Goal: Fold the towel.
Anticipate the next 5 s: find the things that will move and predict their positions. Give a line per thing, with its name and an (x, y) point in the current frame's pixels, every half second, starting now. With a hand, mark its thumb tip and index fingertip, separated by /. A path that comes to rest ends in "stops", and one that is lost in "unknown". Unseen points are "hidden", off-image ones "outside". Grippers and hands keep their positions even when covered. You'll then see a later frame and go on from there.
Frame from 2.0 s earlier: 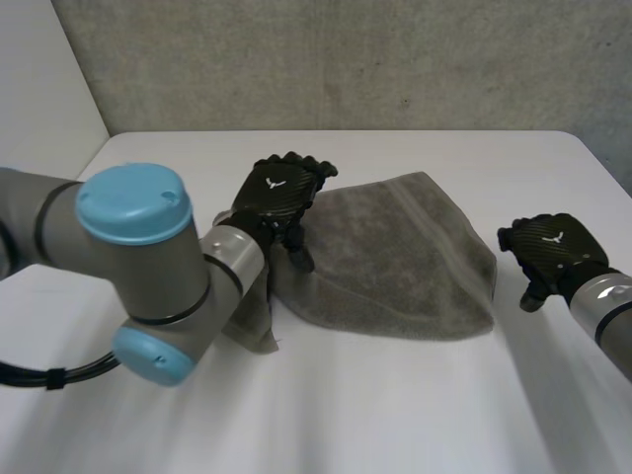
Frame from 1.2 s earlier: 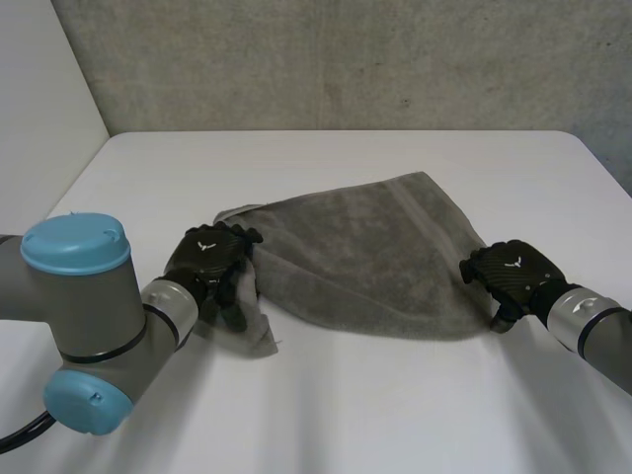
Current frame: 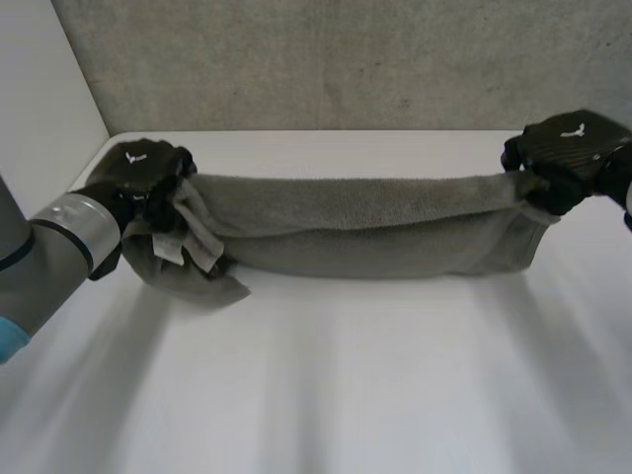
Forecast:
grey towel: (326, 229) (316, 54) (328, 263) (327, 266) stops
left hand: (172, 219)/(190, 178) (140, 51)/(133, 20) (184, 286)/(208, 247) (183, 286)/(213, 238) (182, 285)/(217, 230) (182, 284)/(221, 221) (241, 344)/(271, 260) (223, 318)/(238, 256) (181, 300)/(196, 242) (184, 302)/(200, 244) (187, 304)/(205, 246)
right hand: (537, 200)/(510, 166) (549, 22)/(533, 0) (479, 287)/(446, 258) (475, 288)/(444, 258) (472, 289)/(441, 259) (468, 289)/(438, 260) (464, 297)/(433, 268) stops

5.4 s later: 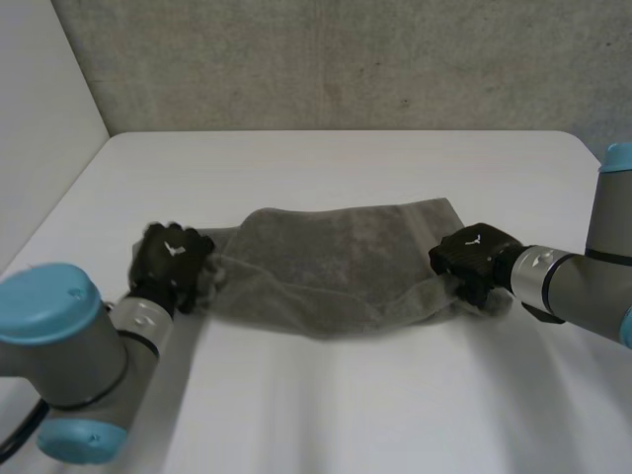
grey towel: (326, 270) (311, 209) (316, 243) (314, 193) (335, 242) (336, 263) (327, 261) (318, 254) (316, 252) (322, 252) (331, 253)
left hand: (190, 306)/(209, 248) (107, 208)/(121, 155) (148, 200)/(161, 161) (148, 190)/(156, 152) (145, 235)/(157, 198) (131, 251)/(140, 216) (124, 251)/(131, 218) (126, 254)/(133, 221) (127, 256)/(135, 223) (128, 266)/(137, 231) (128, 278)/(140, 240)
right hand: (467, 298)/(437, 268) (551, 177)/(519, 135) (509, 174)/(480, 141) (491, 204)/(464, 169) (501, 262)/(459, 201) (506, 331)/(471, 288) (476, 362)/(437, 330) (440, 331)/(405, 292) (427, 312)/(398, 278) (468, 280)/(445, 251) (520, 244)/(505, 219)

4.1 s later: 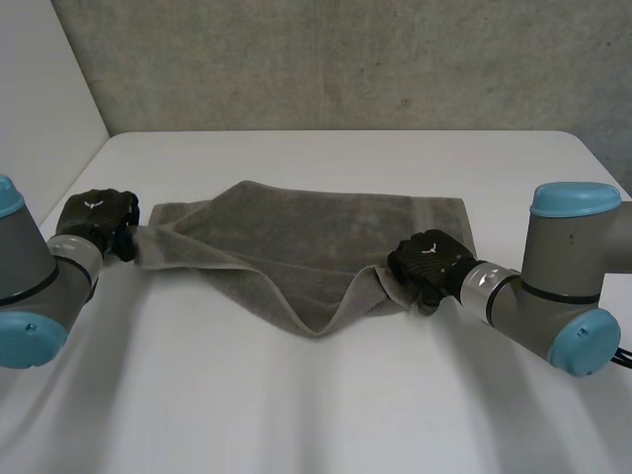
grey towel: (316, 252) (324, 252) (332, 253) (335, 259) (336, 267) (336, 269) (336, 269) (334, 265) (332, 261) (336, 260) (337, 247)
left hand: (127, 256)/(135, 223) (128, 268)/(138, 233) (128, 281)/(141, 242) (145, 280)/(156, 228) (165, 276)/(174, 207) (202, 307)/(224, 228) (187, 278)/(200, 225) (134, 260)/(155, 211) (103, 259)/(120, 230) (151, 246)/(167, 218) (157, 230)/(171, 189)
right hand: (426, 309)/(397, 276) (478, 273)/(457, 245) (531, 237)/(517, 213) (528, 248)/(514, 225) (511, 271)/(495, 249) (506, 277)/(489, 255) (505, 281)/(488, 258) (538, 260)/(522, 238) (577, 243)/(562, 226) (508, 225)/(495, 203) (504, 193)/(492, 160)

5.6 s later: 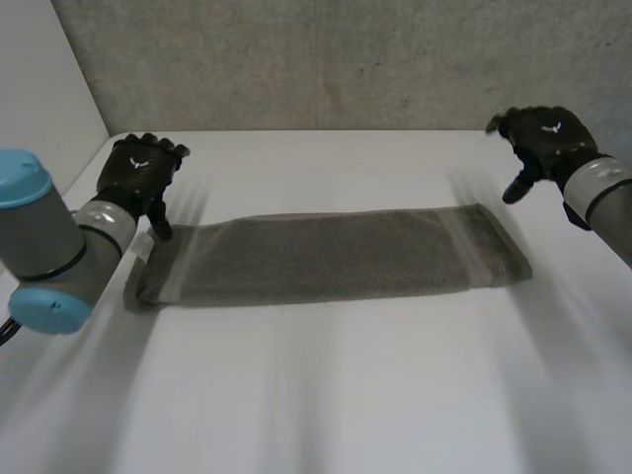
grey towel: (331, 257) (331, 257) (331, 257) (332, 260) (361, 279) (402, 304) (393, 310) (377, 313) (379, 313) (380, 311) (355, 311)
left hand: (166, 236)/(187, 152) (162, 262)/(184, 191) (158, 289)/(181, 229) (147, 295)/(169, 250) (137, 310)/(164, 254) (151, 302)/(179, 211) (196, 260)/(217, 163) (255, 290)/(287, 197) (268, 297)/(300, 204) (258, 285)/(284, 191) (221, 236)/(232, 136)
right hand: (508, 199)/(490, 128) (511, 231)/(491, 178) (514, 263)/(493, 228) (522, 281)/(502, 256) (570, 297)/(556, 270) (561, 273)/(545, 237) (458, 242)/(421, 191) (469, 310)/(417, 233) (491, 324)/(450, 265) (467, 332)/(433, 295) (308, 353)/(250, 305)

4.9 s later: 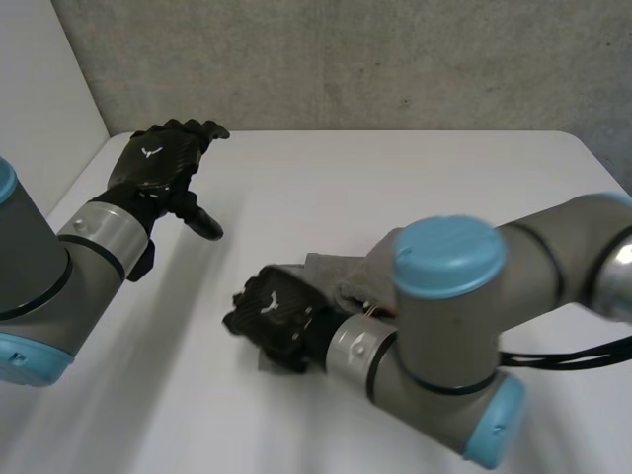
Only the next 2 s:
grey towel: (357, 310) (345, 315) (345, 314) (340, 308) (315, 308)
left hand: (217, 235)/(227, 135) (238, 240)/(251, 138) (244, 254)/(258, 157) (243, 257)/(258, 161) (237, 249)/(250, 153)
right hand: (286, 363)/(229, 324) (393, 313)/(336, 230) (382, 309)/(340, 251) (348, 320)/(310, 278) (287, 381)/(224, 341)

